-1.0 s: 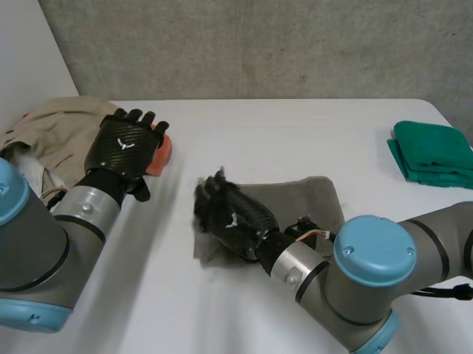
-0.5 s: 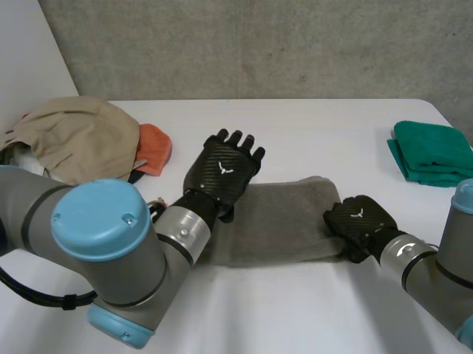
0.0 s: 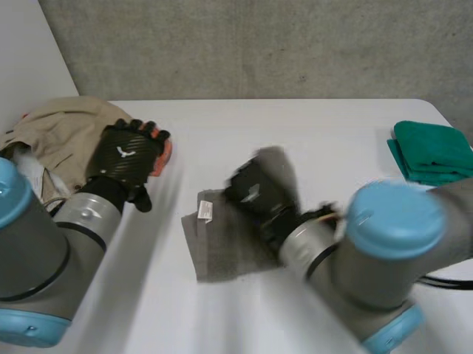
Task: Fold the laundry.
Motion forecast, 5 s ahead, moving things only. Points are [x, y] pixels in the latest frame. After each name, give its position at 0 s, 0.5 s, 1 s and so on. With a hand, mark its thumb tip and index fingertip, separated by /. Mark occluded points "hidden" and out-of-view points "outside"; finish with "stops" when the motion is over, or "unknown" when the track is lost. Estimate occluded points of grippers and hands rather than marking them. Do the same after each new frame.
gray towel: [245, 221] [239, 226] [235, 229] [233, 230] [263, 203] [303, 169] [350, 137] [432, 112] [434, 123] [435, 134] [436, 143]
left robot hand: [146, 208]/[166, 134] [195, 222]/[212, 150] [220, 220]/[247, 145] [229, 206]/[277, 127] [228, 203]/[279, 123] [223, 202]/[274, 123] [220, 202]/[271, 124] [220, 203]/[271, 125] [221, 204]/[272, 127] stops
right robot hand: [242, 209]/[226, 194] [269, 220]/[250, 172] [274, 242]/[250, 179] [265, 270]/[235, 206] [287, 236]/[263, 181] [317, 188]/[301, 143] [360, 145]/[350, 108] [458, 124]/[447, 88] [459, 143]/[453, 102] [459, 162]/[458, 115] [460, 177]/[463, 126]

